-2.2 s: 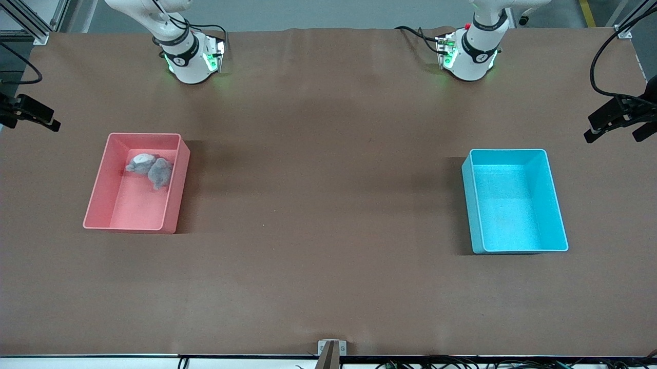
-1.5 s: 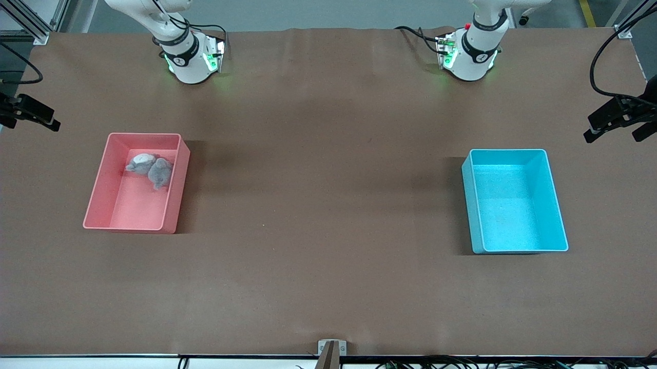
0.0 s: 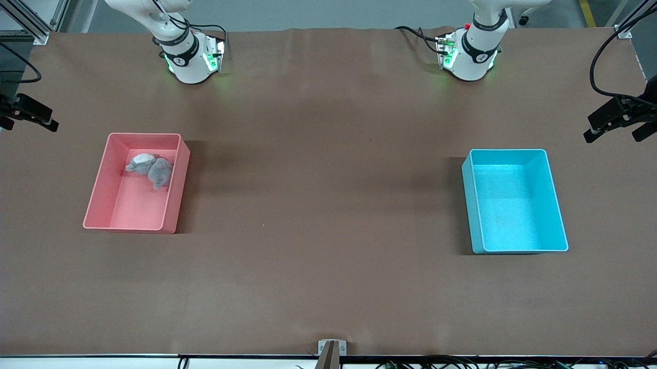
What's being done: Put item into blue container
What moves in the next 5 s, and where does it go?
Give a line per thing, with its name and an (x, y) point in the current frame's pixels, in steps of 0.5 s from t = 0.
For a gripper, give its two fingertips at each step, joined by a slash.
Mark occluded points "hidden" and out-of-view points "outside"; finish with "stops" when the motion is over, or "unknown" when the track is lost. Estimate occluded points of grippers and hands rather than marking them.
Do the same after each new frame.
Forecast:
robot's left gripper: (588, 140)/(633, 138) (588, 140)/(633, 138) (588, 140)/(633, 138) (584, 143)/(628, 141) (566, 149)/(608, 149) (554, 153)/(596, 153) (550, 156)/(590, 156) stops
robot's right gripper: (15, 126)/(56, 128) (13, 126)/(54, 128) (28, 153)/(65, 155) (56, 170)/(88, 173) (95, 166)/(122, 169) (113, 162)/(138, 166) (120, 161)/(143, 165) (125, 160)/(148, 165) (130, 160)/(153, 164) stops

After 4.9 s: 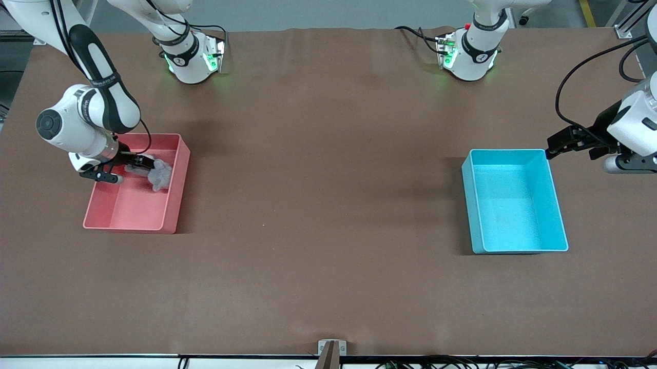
light gray plush toy: (142, 164) (142, 164) (141, 164) (140, 165) (140, 165) (136, 164) (121, 164) (195, 169) (278, 180) (313, 188) (315, 195)
robot's left gripper: (548, 156)/(589, 156) (548, 156)/(588, 156) (547, 156)/(588, 157) (547, 156)/(587, 157) (547, 156)/(587, 157) (545, 156)/(585, 157) (543, 157)/(584, 157) (532, 163)/(571, 162) (500, 179)/(537, 176) (456, 188)/(490, 183) (430, 197)/(463, 191)
robot's right gripper: (130, 163)/(153, 167) (133, 164)/(153, 167) (136, 165)/(151, 168) (139, 166)/(148, 168) (140, 166)/(147, 168) (136, 164)/(144, 166) (117, 164)/(126, 167) (189, 166)/(197, 172) (273, 174)/(279, 181) (311, 181)/(316, 187) (308, 181)/(322, 197)

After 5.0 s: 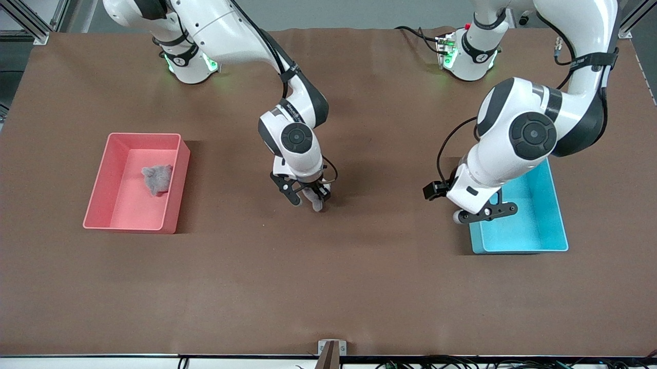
light gray plush toy: (315, 195) (310, 199) (304, 203) (301, 205) (301, 205) (301, 205) (301, 205) (301, 206) (301, 207) (315, 215) (382, 206)
robot's left gripper: (431, 197)/(464, 191) (424, 197)/(457, 192) (391, 201)/(422, 194) (330, 209)/(359, 205) (295, 201)/(322, 202) (289, 198)/(316, 198) (289, 203)/(314, 202) (291, 204)/(312, 203) (295, 205)/(303, 204) (304, 213)/(310, 212) (375, 204)/(383, 202)
robot's right gripper: (309, 182)/(322, 197) (277, 189)/(298, 207) (182, 189)/(211, 202) (113, 180)/(141, 187) (121, 173)/(146, 178) (132, 171)/(156, 177) (139, 174)/(162, 180) (142, 175)/(165, 181) stops

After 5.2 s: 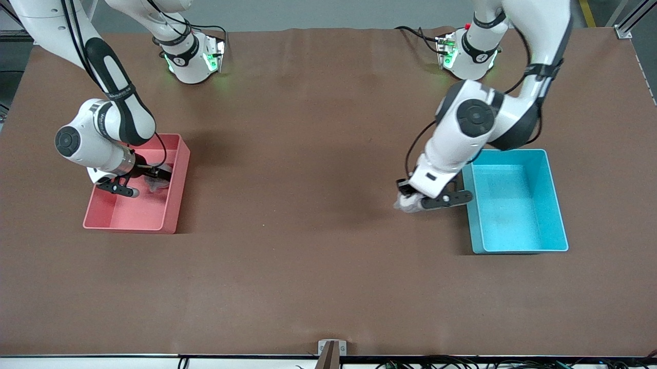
light gray plush toy: (411, 201) (483, 196) (521, 195) (516, 194) stops
gray plush toy: (156, 176) (155, 172) (155, 169) (156, 168) (156, 166) (156, 164) (150, 164) (142, 165) (133, 164) (146, 162) (225, 167)
robot's left gripper: (409, 196)/(417, 195) (485, 192)/(492, 192) (519, 192)/(527, 192) (513, 193)/(520, 194) (506, 193)/(526, 193) (515, 190)/(546, 191) (537, 168)/(572, 167) (570, 146)/(612, 145) (574, 144)/(618, 143) stops
robot's right gripper: (147, 172)/(169, 178) (148, 172)/(170, 177) (151, 173)/(169, 177) (152, 172)/(170, 176) (158, 173)/(167, 175) (162, 172)/(165, 173) (163, 173)/(163, 173) (160, 172)/(160, 172) (144, 174)/(144, 174) (150, 171)/(150, 171) (232, 180)/(232, 181)

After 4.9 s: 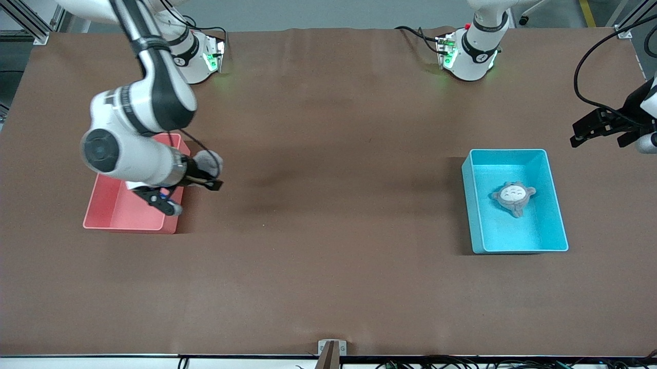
gray plush toy: (206, 166) (289, 171) (319, 185) (331, 197) (338, 204) stops
robot's left gripper: (574, 144)/(617, 144) (574, 144)/(617, 144) (573, 145)/(617, 144) (569, 145)/(612, 145) (539, 150)/(580, 151) (447, 174)/(482, 173) (364, 194)/(395, 192) (328, 200)/(356, 200) stops
robot's right gripper: (212, 178)/(212, 178) (292, 182)/(292, 183) (314, 199)/(315, 200) (312, 199)/(323, 210) (273, 202)/(294, 220) (183, 206)/(213, 217) (101, 200)/(136, 204) (50, 194)/(86, 198) (48, 194)/(86, 198) (48, 180)/(85, 182) (43, 152)/(81, 155)

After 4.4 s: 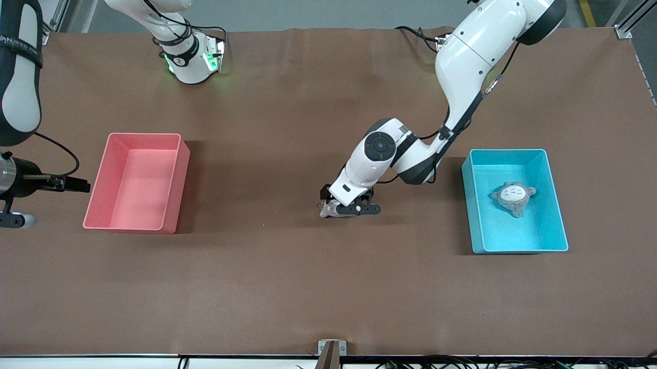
gray plush toy: (337, 206) (336, 207) (335, 209) (357, 209) (386, 208) (416, 207) (477, 190) (507, 185) (496, 192) stops
robot's left gripper: (327, 201)/(354, 201) (328, 200)/(354, 200) (330, 203)/(348, 203) (335, 205)/(341, 205) (347, 208)/(352, 208) (412, 199)/(417, 197) (486, 180)/(492, 178) (509, 178)/(515, 177) (492, 191)/(498, 190) (490, 196)/(513, 192) (524, 184)/(556, 182)
robot's right gripper: (50, 186)/(87, 188) (46, 159)/(83, 162) (33, 142)/(72, 144) (21, 134)/(62, 136) stops

